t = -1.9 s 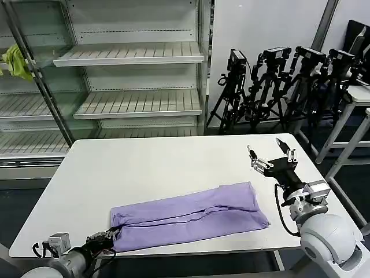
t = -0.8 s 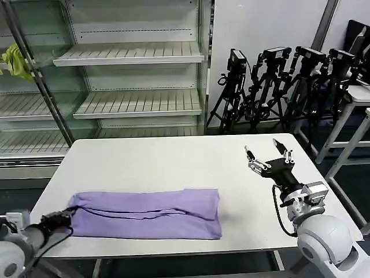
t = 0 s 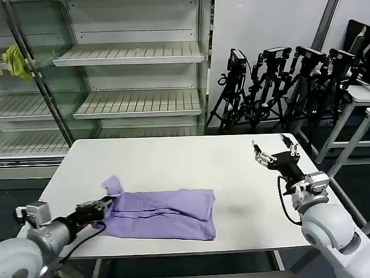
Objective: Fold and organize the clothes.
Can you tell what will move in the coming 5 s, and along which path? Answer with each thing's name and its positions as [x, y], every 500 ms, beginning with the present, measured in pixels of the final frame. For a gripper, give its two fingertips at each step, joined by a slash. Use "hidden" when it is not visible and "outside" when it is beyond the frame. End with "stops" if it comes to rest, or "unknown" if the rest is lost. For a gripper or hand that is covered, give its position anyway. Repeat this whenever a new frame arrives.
purple T-shirt: [159, 213] [171, 213] [176, 213] [178, 213] [180, 214] [181, 215] stops
robot's left gripper: [110, 193]/[112, 193] [148, 188]/[149, 188] [173, 190]/[174, 190] [186, 195]/[188, 195] [185, 195]/[203, 200] [187, 189]/[205, 194] [175, 188]/[192, 192] [141, 198]/[159, 199] [136, 213]/[154, 214] [146, 217]/[148, 217] [150, 217]/[151, 217]
robot's right gripper: [256, 140]/[279, 134] [274, 129]/[299, 122] [281, 127]/[307, 120] [284, 129]/[309, 122] [284, 132]/[310, 125] [283, 134]/[309, 128] [280, 136]/[306, 129] [274, 131]/[300, 123] stops

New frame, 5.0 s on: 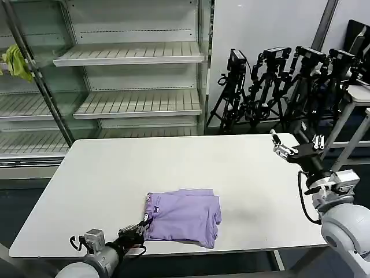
purple T-shirt: [183, 216] [177, 216] [135, 204] [77, 186] [61, 180] [92, 200] [112, 202] [132, 202] [145, 203] [149, 204] [149, 204]
robot's left gripper: [150, 217]/[151, 217] [146, 213]/[147, 213] [108, 200]/[109, 200] [49, 177]/[51, 177] [43, 153]/[45, 153] [113, 200]/[115, 200] [141, 206]/[143, 207] [159, 196]/[160, 197] [163, 175]/[182, 180] [149, 163]/[170, 168] [102, 166]/[125, 168]
robot's right gripper: [275, 129]/[302, 123] [276, 131]/[302, 124] [273, 130]/[299, 124] [274, 128]/[300, 122] [278, 129]/[304, 124] [282, 133]/[309, 129] [279, 143]/[306, 138] [279, 153]/[306, 148] [280, 159]/[307, 154] [267, 165]/[293, 160] [226, 185]/[248, 178]

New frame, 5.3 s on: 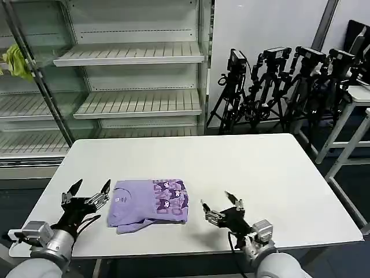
purple T-shirt: [149, 204] [149, 204] [149, 204] [149, 204] [159, 204] [182, 202] [204, 200] [207, 201] stops
robot's left gripper: [85, 177]/[109, 176] [75, 187]/[100, 185] [71, 190]/[96, 188] [69, 190]/[95, 188] [71, 190]/[96, 187] [78, 186]/[103, 184] [88, 183]/[112, 182] [92, 178]/[115, 178] [77, 139]/[103, 142] [67, 118]/[95, 125] [66, 119]/[94, 125]
robot's right gripper: [206, 198]/[226, 191] [187, 199]/[206, 192] [175, 201]/[191, 197] [178, 201]/[179, 201] [184, 203]/[184, 203] [211, 199]/[211, 199] [225, 192]/[245, 187] [234, 183]/[255, 177] [266, 140]/[293, 134] [306, 120]/[342, 113] [314, 120]/[352, 112]

